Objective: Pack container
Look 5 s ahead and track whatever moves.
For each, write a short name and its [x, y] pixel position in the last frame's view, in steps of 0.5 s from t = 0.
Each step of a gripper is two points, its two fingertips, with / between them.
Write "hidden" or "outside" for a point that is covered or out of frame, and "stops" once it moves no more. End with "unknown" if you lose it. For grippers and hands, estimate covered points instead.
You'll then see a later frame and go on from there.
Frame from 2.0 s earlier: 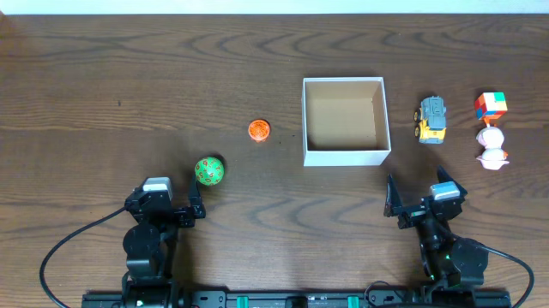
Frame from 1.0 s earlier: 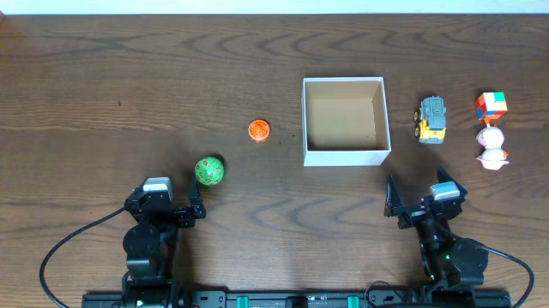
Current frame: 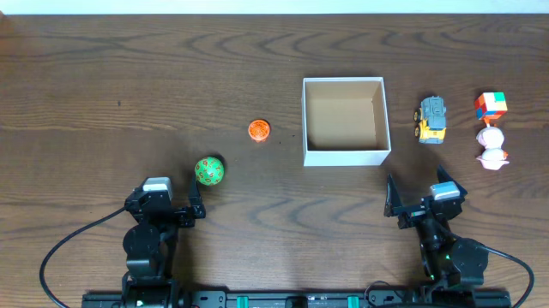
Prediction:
robot's right gripper: [389, 175]/[436, 167] [391, 173]/[439, 165] [392, 168]/[445, 154] [392, 110]/[438, 92] [413, 92]/[456, 95] [442, 89]/[487, 98] [425, 106]/[466, 113] [414, 115]/[452, 116] [410, 121]/[447, 122] [410, 121]/[445, 122] [415, 118]/[443, 119]

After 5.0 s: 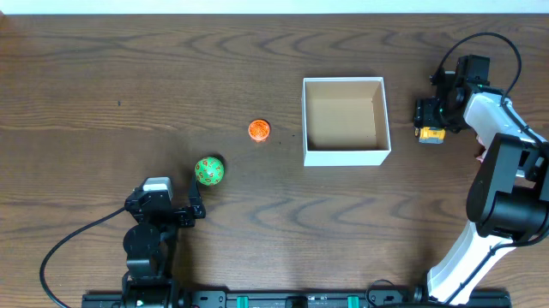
yellow and grey toy truck: [431, 120] [433, 115] [434, 103] [373, 80] [361, 94] [356, 102] [358, 103] [361, 103] [362, 105] [361, 108] [361, 109]
robot's right gripper: [415, 118]/[443, 119] [420, 110]/[444, 112] [418, 97]/[442, 98] [354, 76]/[379, 71] [342, 87]/[367, 86] [342, 96]/[367, 96] [345, 96]/[369, 96] [350, 97]/[374, 97] stops

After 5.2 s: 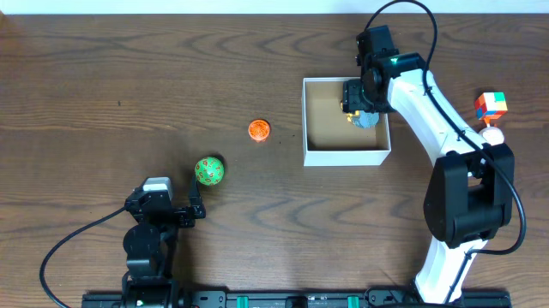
robot's right gripper: [349, 103]/[378, 103] [354, 105]/[373, 105] [355, 102]/[371, 102] [355, 94]/[373, 94] [368, 60]/[409, 57] [470, 81]/[520, 93] [458, 127]/[501, 142] [474, 128]/[515, 146] [460, 141]/[500, 156] [472, 144]/[504, 157] [484, 150]/[487, 151]

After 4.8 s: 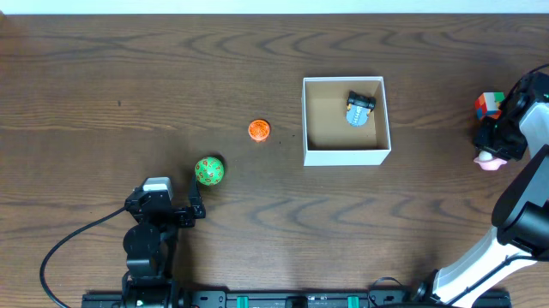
pink and white duck toy: [492, 146] [479, 135] [448, 86] [371, 80] [342, 103] [338, 124] [349, 131] [357, 134] stops
robot's right gripper: [482, 148]/[493, 153] [473, 149]/[473, 149] [454, 80]/[454, 80] [373, 78]/[373, 78] [352, 98]/[352, 98] [346, 119]/[347, 118] [357, 120]/[358, 119] [364, 130]/[367, 126] [362, 127]/[371, 114] [373, 78]/[412, 64] [462, 86]/[507, 94]

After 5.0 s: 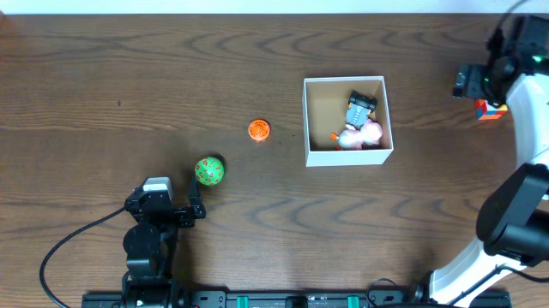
multicoloured puzzle cube: [491, 105] [491, 105] [491, 105] [491, 105] [491, 105] [491, 105] [490, 104] [494, 98] [463, 66] [381, 50] [345, 70]
robot's right gripper: [462, 86]/[507, 94] [469, 86]/[511, 96] [485, 94]/[529, 95] [471, 105]/[512, 103] [470, 105]/[511, 102] [470, 106]/[507, 104] [477, 105]/[501, 103] [484, 101]/[505, 101] [464, 55]/[486, 53] [363, 45]/[383, 43] [325, 67]/[345, 67]

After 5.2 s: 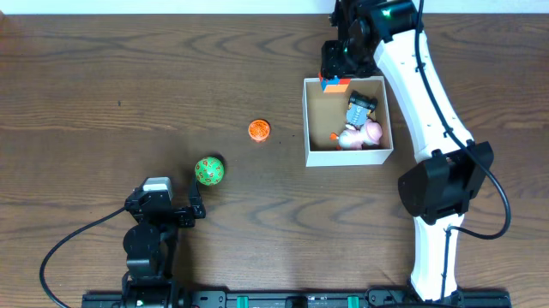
multicoloured puzzle cube: [335, 79] [335, 95] [335, 108] [335, 113] stops
robot's left gripper: [151, 179]/[194, 177] [151, 179]/[194, 177] [151, 179]/[194, 177] [151, 179]/[194, 177] [151, 179]/[194, 177] [151, 179]/[194, 177] [151, 179]/[194, 177] [151, 179]/[194, 177] [151, 179]/[194, 177] [168, 175]/[210, 180] [158, 128]/[206, 136]
robot's right gripper: [323, 73]/[344, 73] [323, 90]/[343, 90] [321, 92]/[345, 93] [317, 86]/[344, 87] [394, 47]/[443, 49] [480, 83]/[527, 97] [469, 96]/[511, 110] stops

